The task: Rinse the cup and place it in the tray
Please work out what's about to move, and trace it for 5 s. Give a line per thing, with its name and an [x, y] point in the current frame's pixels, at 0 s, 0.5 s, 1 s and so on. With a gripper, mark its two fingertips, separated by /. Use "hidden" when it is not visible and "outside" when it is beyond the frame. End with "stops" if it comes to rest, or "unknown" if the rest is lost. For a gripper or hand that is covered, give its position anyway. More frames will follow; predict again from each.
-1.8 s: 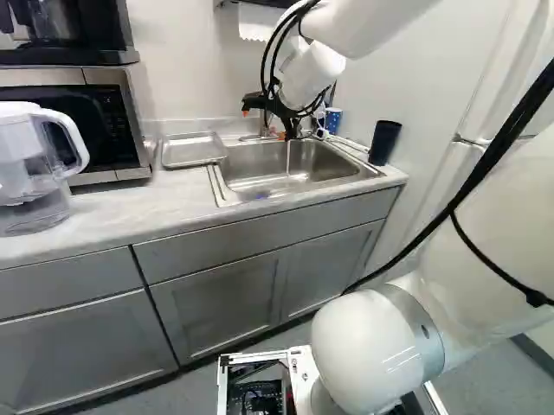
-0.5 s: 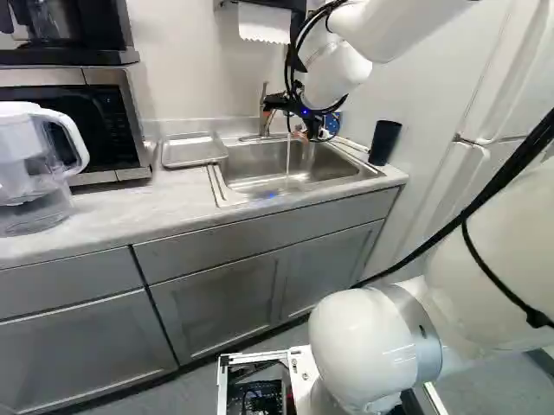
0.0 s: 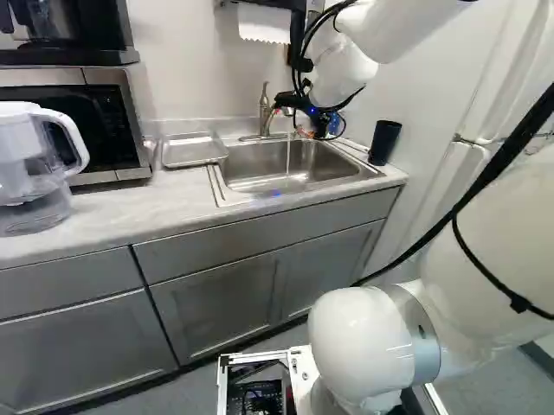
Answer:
robot gripper: [275, 114]/[311, 136] [282, 111]/[314, 135] [289, 107]/[318, 134] [299, 104]/[327, 134] [311, 102]/[339, 135] [324, 101]/[351, 136] [339, 102]/[362, 137] [351, 105]/[372, 136] [357, 108]/[377, 136] [364, 112]/[383, 138] [371, 118]/[389, 141]

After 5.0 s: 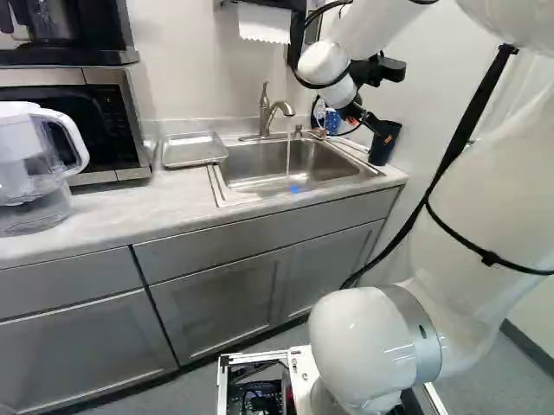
robot gripper: [371, 118]/[389, 141] [370, 118]/[385, 140] [376, 117]/[392, 136] [377, 114]/[394, 132] [376, 116]/[393, 132] [376, 120]/[393, 135] [377, 121]/[395, 136] [381, 119]/[396, 135] [383, 118]/[400, 133] stops

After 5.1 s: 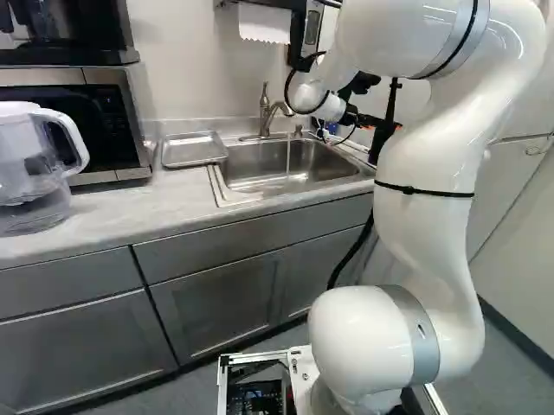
dark blue cup: [384, 143] [384, 143] [384, 143] [384, 143] [384, 140] [385, 136] [385, 131] [378, 129] [370, 129] [360, 132] [352, 134]
robot gripper: [384, 115]/[403, 130] [382, 121]/[399, 136] [378, 128]/[395, 143] [377, 132]/[392, 145] [379, 131]/[394, 142] [381, 127]/[396, 137] [382, 121]/[398, 131] [375, 119]/[391, 129] [366, 120]/[381, 129] [356, 122]/[371, 132] [348, 124]/[364, 135]

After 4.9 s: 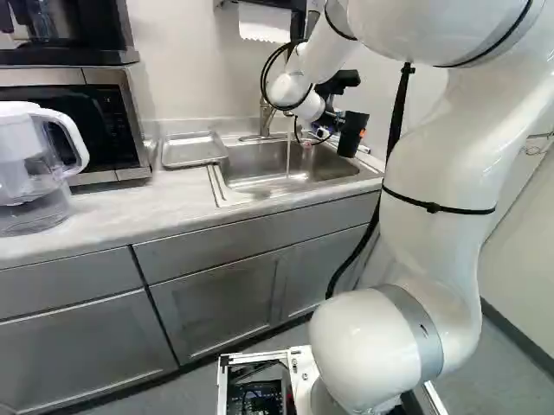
dark blue cup: [352, 134] [351, 131] [346, 122] [338, 113] [331, 109] [324, 106] [319, 96] [308, 85] [295, 75] [278, 74] [261, 74]
robot gripper: [348, 124]/[364, 135] [347, 121]/[363, 132] [341, 112]/[357, 124] [330, 103]/[348, 116] [323, 100]/[342, 113] [315, 98]/[335, 110] [310, 90]/[331, 99] [298, 79]/[319, 86] [285, 70]/[307, 76] [267, 69]/[290, 73] [249, 70]/[272, 72]

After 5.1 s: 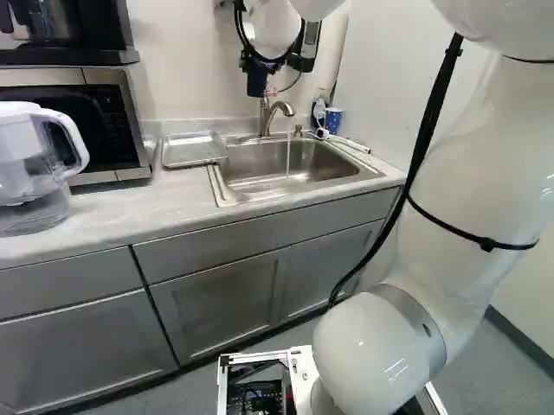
dark blue cup: [257, 74] [248, 75] [238, 75] [235, 74] [232, 73] [237, 71] [240, 71] [239, 77] [241, 86] [244, 97] [248, 108]
robot gripper: [245, 70]/[268, 72] [235, 71]/[259, 72] [226, 70]/[249, 72] [222, 67]/[246, 73] [220, 64]/[243, 72] [225, 62]/[248, 71] [228, 62]/[250, 71] [227, 69]/[250, 75] [229, 80]/[252, 84] [232, 93]/[256, 95] [236, 105]/[260, 107]

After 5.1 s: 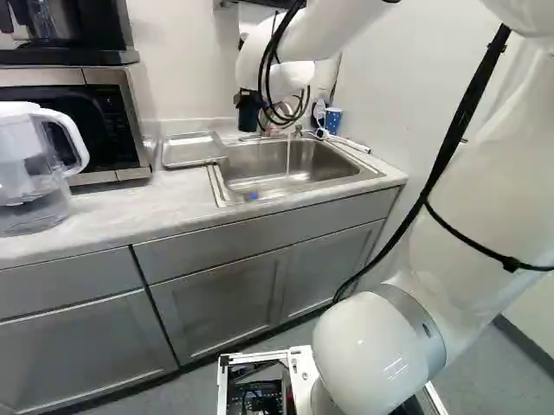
dark blue cup: [249, 111] [254, 121] [258, 125] [261, 129] [263, 133] [265, 137] [268, 142] [277, 144] [287, 144] stops
robot gripper: [237, 107]/[261, 109] [241, 118]/[265, 119] [246, 122]/[269, 124] [250, 126]/[274, 128] [252, 130]/[275, 132] [253, 135]/[277, 136] [257, 140]/[280, 141] [266, 142]/[290, 144] [276, 141]/[299, 143] stops

